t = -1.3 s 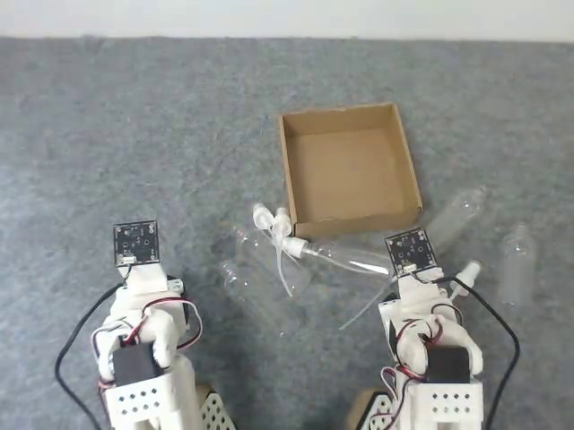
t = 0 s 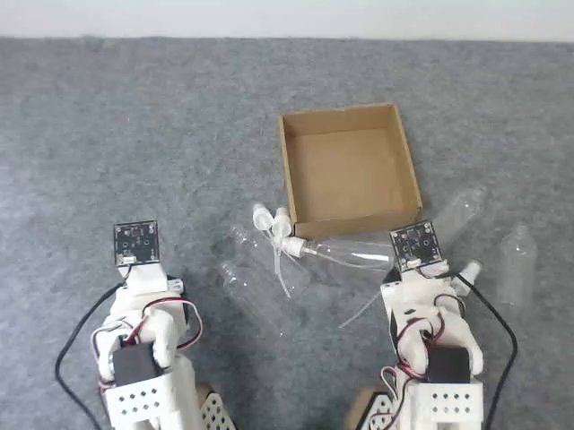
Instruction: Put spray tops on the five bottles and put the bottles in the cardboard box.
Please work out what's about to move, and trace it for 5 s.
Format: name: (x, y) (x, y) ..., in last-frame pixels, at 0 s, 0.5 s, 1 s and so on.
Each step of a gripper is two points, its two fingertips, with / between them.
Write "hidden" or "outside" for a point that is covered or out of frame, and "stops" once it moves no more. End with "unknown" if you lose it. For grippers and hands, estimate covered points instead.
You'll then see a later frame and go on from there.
white spray top: (269, 229) (269, 229) (269, 229) (269, 229) (269, 229) (269, 229) (269, 230) (266, 234) (268, 238) (265, 239) (211, 239)
clear plastic bottle: (273, 261) (273, 261) (273, 261) (273, 261) (273, 261) (273, 261) (273, 261) (270, 264) (270, 265) (268, 267) (259, 276)
clear plastic bottle: (259, 299) (259, 299) (259, 299) (259, 299) (259, 299) (259, 299) (259, 299) (258, 301) (258, 301) (257, 303) (249, 317)
left gripper: (149, 276)/(163, 276) (149, 275)/(164, 275) (150, 275)/(164, 275) (151, 274)/(165, 274) (130, 273)/(157, 276) (175, 199)/(234, 206) (198, 189)/(262, 198) (190, 190)/(248, 197) (206, 199)/(265, 213) (212, 209)/(265, 226) (175, 194)/(223, 210)
right gripper: (395, 276)/(422, 272) (428, 267)/(463, 267) (462, 258)/(505, 261) (496, 249)/(547, 255) (491, 261)/(542, 269) stops

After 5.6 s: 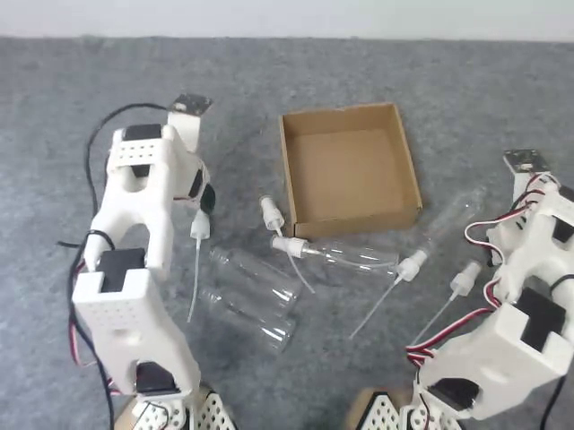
white spray top: (198, 241) (194, 226) (187, 224) (182, 232) (182, 226) (181, 219) (162, 163) (143, 107) (149, 114) (158, 107) (222, 152)
left gripper: (178, 202)/(208, 213) (183, 198)/(205, 204) (183, 199)/(199, 203) (178, 200)/(194, 204) (178, 189)/(196, 191) (178, 177)/(197, 179) (140, 127)/(165, 119) (102, 77)/(134, 59) (109, 84)/(139, 66) (118, 76)/(150, 58) (197, 124)/(226, 115)
right gripper: (491, 262)/(542, 268) (492, 265)/(541, 266) (496, 263)/(538, 261) (502, 252)/(538, 249) (505, 238)/(541, 237) (508, 224)/(544, 226) (374, 232)/(410, 215) (240, 239)/(276, 204) (236, 234)/(274, 201) (236, 234)/(274, 201) (241, 237)/(278, 201)

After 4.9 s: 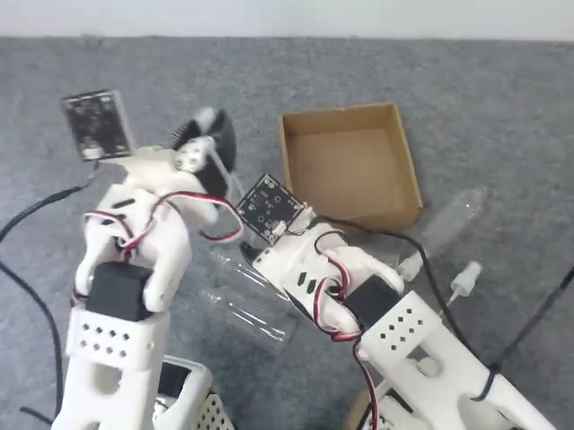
clear plastic bottle: (264, 215) (268, 215) (276, 217) (275, 218) (271, 215) (268, 190) (266, 165) (264, 141) (291, 118) (320, 99) (311, 113)
white spray top: (218, 148) (238, 167) (259, 185) (257, 186) (262, 185) (260, 157) (258, 129) (256, 100) (290, 81) (326, 66) (316, 81)
left gripper: (193, 120)/(222, 109) (212, 141)/(241, 135) (238, 159)/(268, 159) (235, 161)/(265, 162) (205, 126)/(256, 130) (207, 144)/(260, 155) (210, 162)/(265, 181) (212, 180)/(270, 206) (198, 183)/(242, 196) (183, 181)/(199, 181) (186, 181)/(197, 181)
right gripper: (241, 240)/(278, 204) (242, 224)/(276, 190) (252, 233)/(284, 193) (251, 234)/(283, 194) (248, 218)/(286, 185) (245, 194)/(285, 167) (241, 171)/(285, 148) (238, 148)/(284, 130) (268, 118)/(313, 107) (300, 90)/(342, 86) (294, 105)/(331, 100)

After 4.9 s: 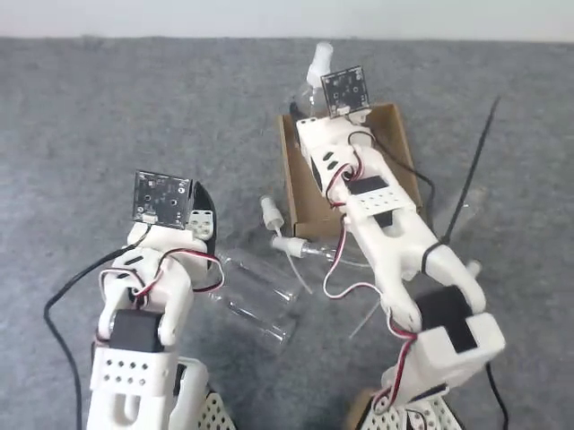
clear plastic bottle: (311, 111) (311, 121) (314, 125) (318, 126) (314, 130) (312, 133) hidden hidden (313, 133) stops
white spray top: (317, 79) (314, 90) (319, 93) (324, 96) (317, 100) (313, 103) hidden hidden (313, 104) stops
right gripper: (293, 103)/(331, 99) (295, 113)/(330, 108) (297, 115)/(333, 110) (297, 115)/(336, 109) (291, 119)/(334, 110) (288, 121)/(339, 105) (287, 103)/(346, 84) (308, 104)/(369, 86) (347, 141)/(406, 128) (394, 201)/(445, 198) (442, 261)/(484, 268)

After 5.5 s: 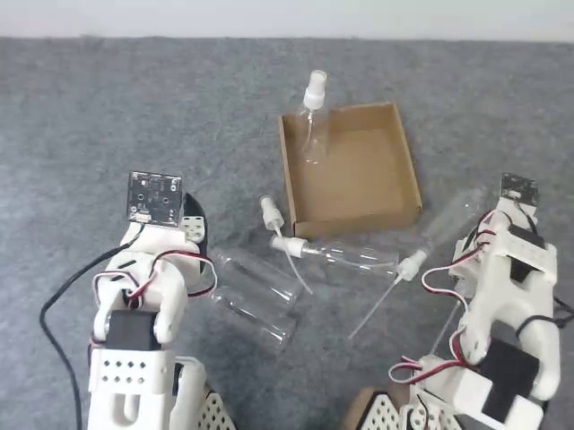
white spray top: (460, 297) (481, 269) (372, 228) (249, 188) (240, 191) (243, 199) (249, 207) (249, 207) (249, 207) (249, 208) (246, 211)
left gripper: (176, 193)/(187, 193) (151, 194)/(162, 193) (109, 198)/(120, 196) (103, 199)/(115, 197) (115, 196)/(126, 195) (119, 195)/(130, 193) (133, 190)/(152, 189) (170, 181)/(206, 182) (203, 178)/(250, 178) (211, 189)/(251, 183) (219, 199)/(249, 193)
right gripper: (460, 279)/(480, 285) (478, 247)/(496, 253) (361, 204)/(381, 202) (235, 168)/(254, 162) (228, 174)/(247, 169) (225, 174)/(251, 168) (273, 162)/(310, 154) (387, 161)/(430, 159) (460, 188)/(506, 196) (438, 193)/(488, 207) (434, 195)/(487, 214)

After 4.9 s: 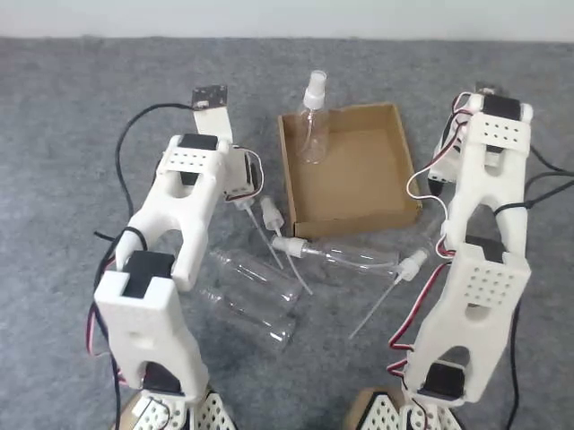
white spray top: (248, 210) (237, 215) (228, 175) (159, 109) (150, 107) (141, 170) hidden hidden hidden hidden hidden
clear plastic bottle: (453, 220) (453, 220) (453, 220) (460, 222) (484, 228) (515, 243) (520, 248) hidden hidden (512, 256) (513, 256)
left gripper: (217, 199)/(250, 192) (225, 201)/(243, 197) (218, 155)/(236, 152) (148, 79)/(168, 76) (142, 77)/(161, 76) (137, 142)/(157, 144) (164, 216)/(182, 219) (176, 236)/(193, 240) (179, 240)/(196, 244) stops
right gripper: (435, 194)/(487, 213) (432, 197)/(488, 216) (432, 197)/(488, 216) (434, 206)/(485, 225) (451, 202)/(499, 228) (484, 229)/(529, 237) (490, 233)/(535, 241) (487, 243)/(534, 248) (483, 248)/(530, 248) (480, 243)/(526, 240) (480, 243)/(526, 240)

